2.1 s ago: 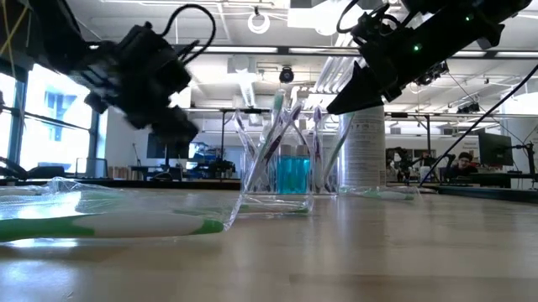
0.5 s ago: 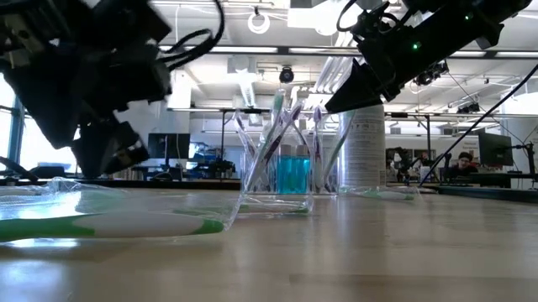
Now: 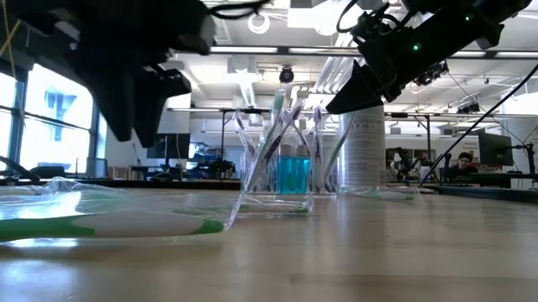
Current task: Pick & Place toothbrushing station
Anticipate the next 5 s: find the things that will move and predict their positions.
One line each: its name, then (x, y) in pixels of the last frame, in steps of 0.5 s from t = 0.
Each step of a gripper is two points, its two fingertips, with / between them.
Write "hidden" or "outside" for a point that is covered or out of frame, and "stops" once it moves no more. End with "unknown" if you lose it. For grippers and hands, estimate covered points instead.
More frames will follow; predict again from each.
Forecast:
robot's left gripper: (148, 148)/(128, 143) (167, 162)/(157, 155) (202, 198)/(197, 185) (198, 200)/(194, 191) (216, 163)/(212, 158) (216, 168)/(212, 167) (212, 167)/(209, 167) (198, 195)/(195, 197) (194, 202)/(190, 204) (186, 204)/(181, 205) (187, 224)/(183, 226)
robot's right gripper: (327, 109)/(333, 112) (329, 112)/(334, 114) (329, 112)/(334, 114) (331, 115)/(336, 117) (331, 114)/(336, 117) (335, 107)/(340, 114) (350, 90)/(354, 103) (358, 81)/(362, 95) stops

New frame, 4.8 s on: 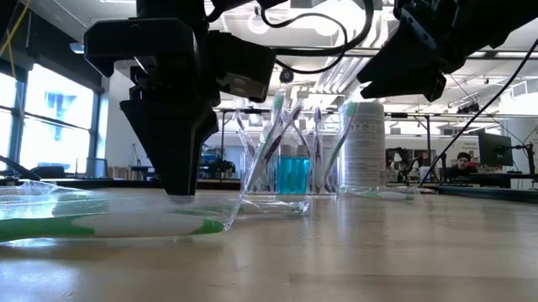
wrapped green and white toothbrush: (188, 205) (194, 207) (206, 208) (199, 140) (231, 57) (286, 73) (337, 88) (345, 95) (347, 81) (356, 73) (329, 102)
robot's left gripper: (187, 204)/(182, 205) (174, 251)/(169, 256) (164, 252)/(162, 253) (171, 139)/(170, 140) (235, 29)/(234, 31) (268, 59)/(267, 60) (337, 66)/(336, 67) (328, 52)/(321, 60) (278, 44)/(263, 68) (158, 87)/(150, 97) (169, 109)/(164, 111)
robot's right gripper: (358, 81)/(362, 95) (360, 86)/(364, 99) (359, 111)/(364, 121) (363, 99)/(367, 113) (327, 54)/(331, 81) (300, 21)/(300, 49) (296, 35)/(294, 59) (293, 39)/(293, 41) (306, 44)/(306, 44) (345, 28)/(345, 28) (322, 62)/(322, 62)

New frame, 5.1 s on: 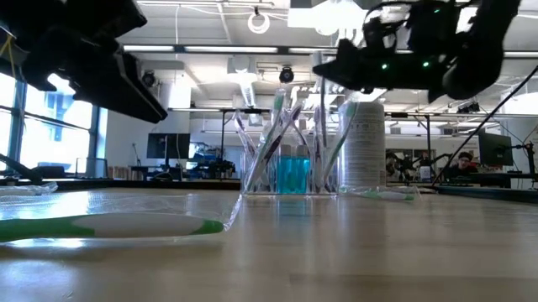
wrapped green and white toothbrush: (322, 109) (318, 127) (314, 144) (313, 146) stops
robot's left gripper: (167, 114)/(162, 116) (161, 123)/(154, 124) (164, 119)/(157, 120) (165, 118)/(158, 119) (165, 118)/(158, 119) (165, 118)/(158, 119) (162, 121)/(154, 121) (154, 127)/(144, 127) stops
robot's right gripper: (314, 69)/(314, 69) (301, 106)/(301, 106) (297, 116)/(298, 116) (294, 113)/(301, 113) (298, 97)/(313, 91) (324, 34)/(340, 29) (374, 48)/(392, 43) (378, 56)/(392, 56) (366, 130)/(375, 133) (376, 166)/(387, 168) (367, 170)/(377, 172)

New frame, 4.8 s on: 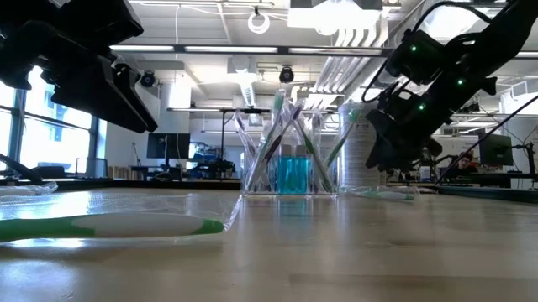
wrapped green and white toothbrush: (378, 194) (378, 194) (377, 194) (386, 194) (392, 191) (382, 133) (390, 99) (387, 86) (350, 115) (324, 116) (315, 124)
robot's right gripper: (367, 166)/(378, 169) (353, 177)/(363, 178) (354, 192)/(363, 191) (358, 195)/(360, 195) (364, 192)/(364, 192) (357, 130)/(357, 130) (367, 90)/(367, 90) (359, 73)/(359, 73) (330, 102)/(330, 102) (304, 100)/(305, 100) (307, 101)/(307, 101)

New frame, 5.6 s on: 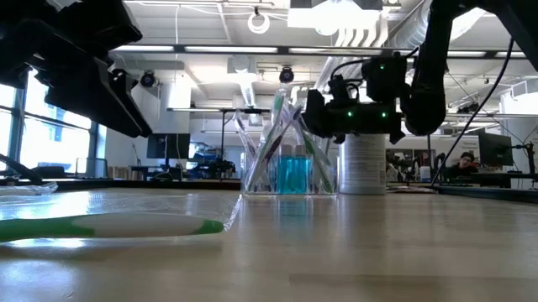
wrapped green and white toothbrush: (312, 148) (308, 148) (312, 148) (323, 149) (328, 149) stops
wrapped green and white toothbrush: (308, 138) (306, 135) (314, 134) (324, 135) (329, 140) stops
clear organizer with toiletries: (290, 172) (288, 173) (290, 173) (301, 174) (307, 174) stops
robot's left gripper: (150, 132)/(141, 132) (149, 133)/(140, 133) (149, 134)/(139, 133) (149, 134)/(140, 133) (149, 133)/(140, 133) (148, 134)/(139, 134) (57, 137)/(36, 116) outside (18, 126)/outside outside outside
robot's right gripper: (290, 118)/(290, 118) (287, 115)/(287, 115) (294, 111)/(294, 111) (303, 111)/(304, 111) (310, 110)/(318, 108) (315, 76)/(325, 74) (317, 31)/(325, 31) (315, 38)/(322, 38) (315, 52)/(321, 54) (335, 13)/(338, 22) outside/(345, 10)

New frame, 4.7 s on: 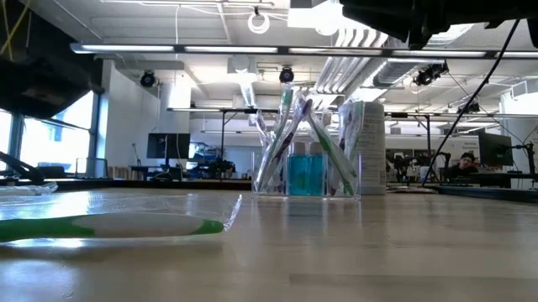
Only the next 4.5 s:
wrapped green and white toothbrush: (101, 225) (90, 225) (83, 225) (81, 225) (104, 140) (145, 62) (211, 80) (238, 91) (248, 117) (257, 140)
robot's left gripper: outside outside outside outside outside (121, 58)/(121, 58) (207, 65)/(207, 65) (233, 71)/(233, 71) (240, 96)/(240, 96) (253, 116)/(251, 117)
robot's right gripper: outside/(344, 11) outside/(345, 10) outside/(345, 12) outside/(344, 12) outside/(343, 11) outside/(350, 15) outside outside (371, 34)/(371, 34) (373, 46)/(373, 46)

